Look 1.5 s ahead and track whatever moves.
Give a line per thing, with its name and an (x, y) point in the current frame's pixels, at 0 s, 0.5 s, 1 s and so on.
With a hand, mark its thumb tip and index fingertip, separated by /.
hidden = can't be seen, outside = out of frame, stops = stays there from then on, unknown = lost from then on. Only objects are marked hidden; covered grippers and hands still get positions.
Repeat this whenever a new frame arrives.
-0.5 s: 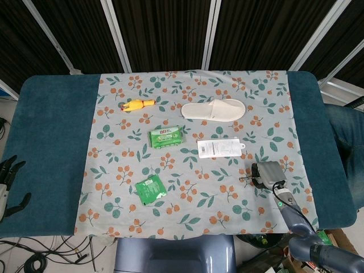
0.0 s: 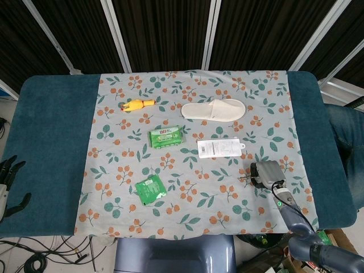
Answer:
small metal keys: (247, 177) (247, 178) (247, 176) (244, 157)
right robot hand: (252, 178)/(253, 174) (253, 179)/(254, 175) (253, 176)/(253, 172) (249, 158)/(251, 154)

